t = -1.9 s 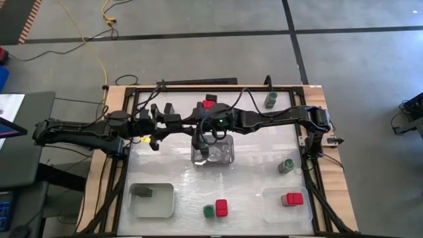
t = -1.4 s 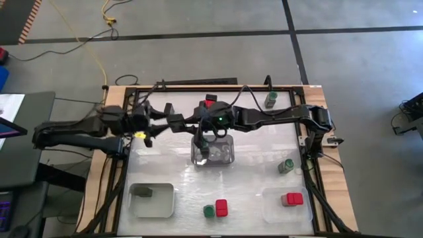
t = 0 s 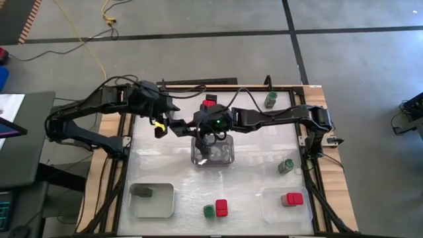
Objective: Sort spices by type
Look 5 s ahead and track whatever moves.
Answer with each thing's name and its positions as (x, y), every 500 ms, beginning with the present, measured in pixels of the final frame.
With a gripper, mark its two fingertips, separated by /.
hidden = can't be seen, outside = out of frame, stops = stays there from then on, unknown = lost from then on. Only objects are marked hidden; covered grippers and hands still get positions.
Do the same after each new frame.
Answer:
black-capped dark spice bottle: (178, 128) (179, 125) (178, 123) (179, 123) (180, 125) (178, 125) (169, 127) (161, 142) (161, 166) (162, 181) (163, 190)
robot's left gripper: (180, 111)/(181, 122) (181, 110)/(182, 120) (179, 113)/(179, 123) (178, 115)/(179, 124) (181, 121)/(182, 127) (179, 122)/(179, 127) (169, 120)/(169, 125) (161, 137)/(162, 142) (162, 167)/(162, 173) (163, 189)/(162, 195) (164, 190)/(164, 196)
robot's right gripper: (183, 132)/(185, 125) (184, 130)/(185, 123) (182, 127)/(183, 121) (182, 128)/(183, 121) (183, 130)/(184, 124) (184, 131)/(186, 123) (187, 134)/(190, 124) (210, 139)/(214, 129) (232, 141)/(235, 129) (240, 148)/(243, 136) (240, 148)/(243, 136)

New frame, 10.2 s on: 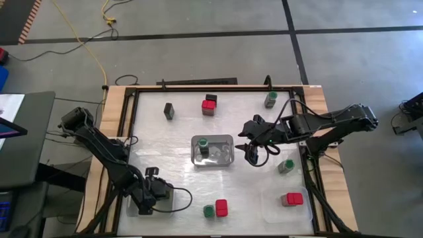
robot's left gripper: (161, 191)/(159, 200) (160, 190)/(158, 199) (160, 190)/(159, 199) (159, 189)/(158, 198) (160, 188)/(160, 197) (160, 187)/(159, 197) (159, 184)/(158, 194) (160, 186)/(160, 196) (171, 173)/(173, 182) (177, 151)/(182, 158) (177, 136)/(181, 143)
robot's right gripper: (235, 147)/(238, 136) (235, 149)/(238, 137) (235, 149)/(238, 137) (236, 151)/(239, 139) (236, 152)/(239, 140) (236, 152)/(239, 140) (236, 152)/(239, 140) (236, 152)/(239, 141) (241, 152)/(245, 141) (251, 156)/(257, 145) (250, 160)/(256, 151)

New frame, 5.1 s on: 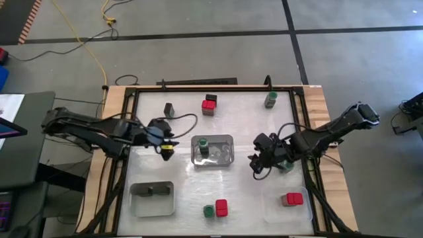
robot's left gripper: (175, 136)/(179, 142) (163, 130)/(167, 136) (157, 126)/(160, 132) (155, 122)/(159, 128) (153, 117)/(158, 122) stops
robot's right gripper: (247, 156)/(254, 148) (238, 136)/(246, 130) (239, 125)/(249, 121) (234, 112)/(246, 108) (215, 104)/(223, 94) (204, 107)/(211, 96) (205, 115)/(212, 105) (206, 115)/(215, 105) (204, 120)/(212, 112) (205, 114)/(213, 104) (200, 109)/(207, 99)

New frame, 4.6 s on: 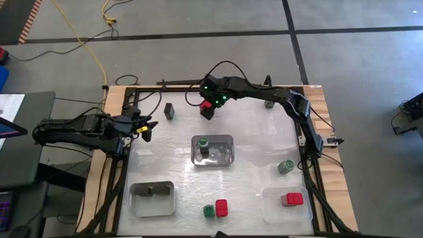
robot's right gripper: (203, 113)/(211, 103) (202, 112)/(209, 102) (202, 114)/(209, 104) (201, 112)/(208, 103) (202, 106)/(208, 96) (201, 105)/(209, 93) (205, 105)/(214, 94) (205, 114)/(213, 103) (202, 112)/(209, 103) (206, 112)/(211, 106) (209, 108)/(214, 100)

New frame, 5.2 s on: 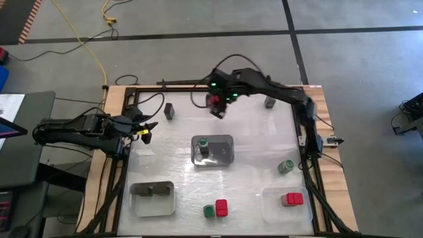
red-capped spice jar: (215, 102) (248, 134) (274, 163) (277, 191) (276, 196) (275, 200) stops
robot's left gripper: (153, 117)/(158, 122) (167, 125)/(171, 132) (186, 135)/(189, 142) (188, 139)/(191, 147) stops
robot's right gripper: (216, 107)/(221, 98) (251, 135)/(253, 123) (283, 172)/(282, 159) (281, 196)/(280, 183) (281, 207)/(280, 194) (277, 207)/(276, 195) (277, 208)/(275, 196) (278, 206)/(277, 194) stops

